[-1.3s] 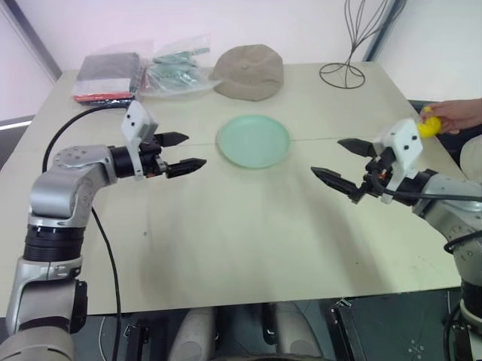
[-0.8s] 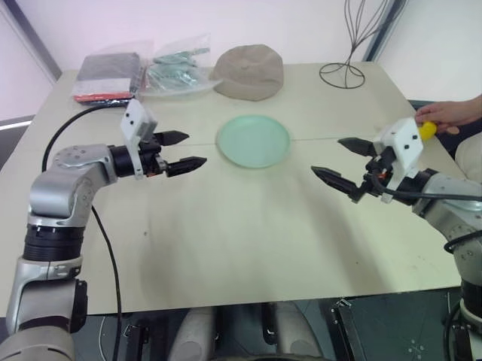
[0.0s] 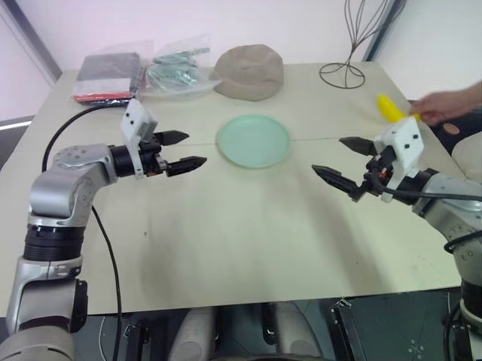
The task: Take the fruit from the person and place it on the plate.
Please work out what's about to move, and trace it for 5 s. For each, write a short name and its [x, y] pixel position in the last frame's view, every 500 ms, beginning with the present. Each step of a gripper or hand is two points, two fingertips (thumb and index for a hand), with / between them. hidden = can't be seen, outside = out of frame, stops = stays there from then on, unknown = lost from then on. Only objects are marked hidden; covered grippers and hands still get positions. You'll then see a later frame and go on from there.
yellow banana: [394, 112] [248, 41] [202, 41] [195, 48] [194, 49] [195, 47] [203, 50] [241, 104] [249, 115] [254, 124] [252, 134]
left gripper: [190, 135]/[207, 159] [191, 132]/[210, 154] [177, 93]/[201, 102] [183, 73]/[208, 75] [190, 66]/[215, 68] [192, 65]/[212, 67] [199, 71]/[215, 74] [232, 115]/[241, 122] [245, 123]/[254, 129] [252, 131]/[261, 136] [251, 136]/[263, 140]
right gripper: [338, 140]/[312, 165] [339, 137]/[311, 162] [337, 134]/[309, 160] [337, 133]/[309, 158] [338, 132]/[309, 157] [339, 131]/[310, 156] [340, 130]/[310, 156] [340, 131]/[311, 156] [339, 135]/[309, 160] stops
human hand: [411, 112]/[414, 114] outside [206, 0]/[212, 5] [201, 1]/[208, 10] [201, 1]/[207, 11] [205, 0]/[208, 7] [321, 74]/[325, 88] [447, 138]/[450, 147] [448, 140]/[452, 149] [447, 139]/[452, 150] [446, 136]/[450, 147]

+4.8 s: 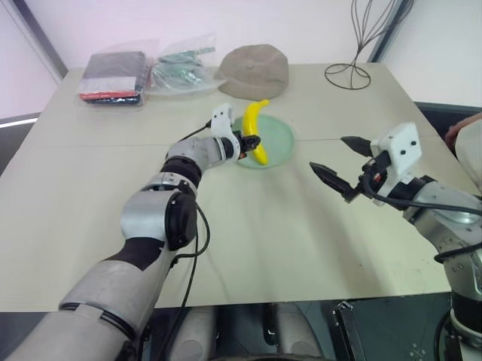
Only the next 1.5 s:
yellow banana: [252, 129] [252, 141] stops
left gripper: [252, 136]/[261, 140] [251, 137]/[267, 140] [229, 123]/[243, 138] [202, 108]/[214, 136]
right gripper: [340, 138]/[309, 163] [340, 138]/[309, 163] [333, 137]/[304, 161] [325, 136]/[299, 158]

